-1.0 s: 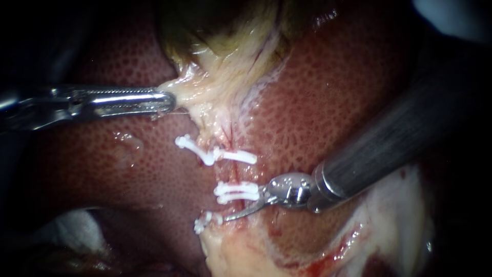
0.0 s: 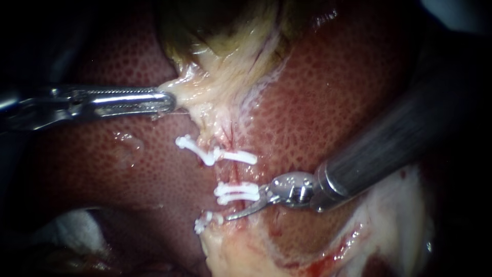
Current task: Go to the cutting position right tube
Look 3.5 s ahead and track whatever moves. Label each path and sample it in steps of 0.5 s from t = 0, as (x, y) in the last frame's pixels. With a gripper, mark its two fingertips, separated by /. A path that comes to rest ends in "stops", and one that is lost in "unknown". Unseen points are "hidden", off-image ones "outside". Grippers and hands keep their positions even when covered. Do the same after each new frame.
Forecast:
green gallbladder: (226, 51) (223, 47) (219, 45) (218, 44) (218, 44) (221, 47) (223, 48) (224, 49)
tube with white clips: (234, 175) (232, 175) (229, 174) (228, 173) (227, 174) (222, 177) stops
left gripper: (175, 97)/(175, 105) (170, 91)/(169, 100) (165, 86)/(164, 95) (163, 84)/(162, 93) (165, 85)/(164, 95) (168, 89)/(167, 98) (172, 91)/(171, 100) (174, 93)/(174, 101)
right gripper: (226, 219)/(228, 192) (235, 212)/(236, 184) (244, 204)/(243, 174) (234, 194)/(234, 164) (217, 193)/(219, 164) (208, 198)/(208, 167) (200, 200)/(199, 169) (194, 199)/(193, 168)

